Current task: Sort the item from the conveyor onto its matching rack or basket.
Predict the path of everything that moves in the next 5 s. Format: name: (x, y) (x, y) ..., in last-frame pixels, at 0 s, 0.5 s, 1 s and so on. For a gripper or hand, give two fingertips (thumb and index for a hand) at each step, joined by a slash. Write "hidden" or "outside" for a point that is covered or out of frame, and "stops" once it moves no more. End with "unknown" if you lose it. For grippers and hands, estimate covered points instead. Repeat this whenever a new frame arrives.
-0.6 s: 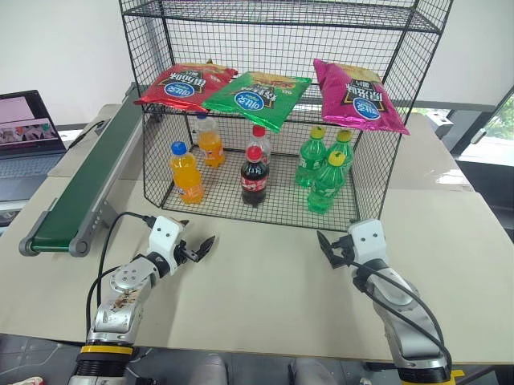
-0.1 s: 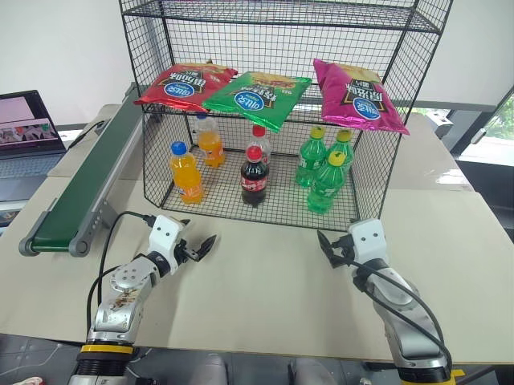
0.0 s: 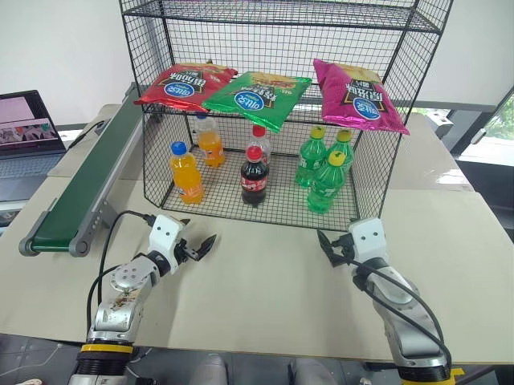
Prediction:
red chip bag: (186, 86) (139, 73) (92, 61) (107, 68) (127, 98) (111, 115) (99, 133) (85, 157) (66, 186) (51, 209) (46, 192)
left gripper: (190, 220)/(217, 234) (187, 218)/(215, 233) (185, 216)/(213, 231) (177, 217)/(205, 233) (151, 217)/(180, 227) (89, 195)/(111, 197) (37, 202)/(42, 222) (35, 209)/(46, 239) (36, 207)/(50, 236) (30, 215)/(38, 233) (32, 183)/(37, 195)
right gripper: (317, 229)/(351, 219) (316, 230)/(349, 219) (315, 230)/(348, 219) (310, 230)/(344, 218) (300, 226)/(332, 211) (268, 213)/(291, 184) (234, 205)/(250, 164) (229, 210)/(243, 166) (232, 210)/(245, 165) (232, 206)/(247, 162) (235, 203)/(250, 159)
human hand: outside outside outside (106, 73)/(98, 66) (117, 104)/(119, 112) outside outside outside outside outside outside

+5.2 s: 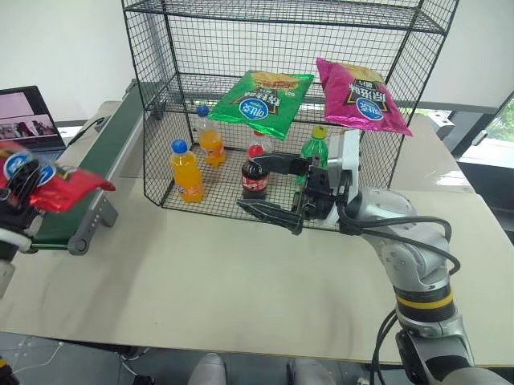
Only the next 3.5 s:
red chip bag: (45, 176) (107, 101) (161, 60) (176, 90) (185, 85) (188, 87) (184, 87) (183, 87)
left gripper: (37, 160)/(43, 172) (98, 78)/(103, 90) (152, 40)/(156, 51) (168, 79)/(170, 91) (175, 77)/(178, 89) (177, 66)/(181, 99) (176, 108)/(180, 128) (184, 194)/(207, 209)
right gripper: (237, 201)/(252, 159) (249, 181)/(274, 142) (260, 164)/(293, 129) (264, 161)/(300, 128) (266, 158)/(303, 127) (266, 157)/(304, 127) (268, 170)/(302, 140) (291, 223)/(324, 202)

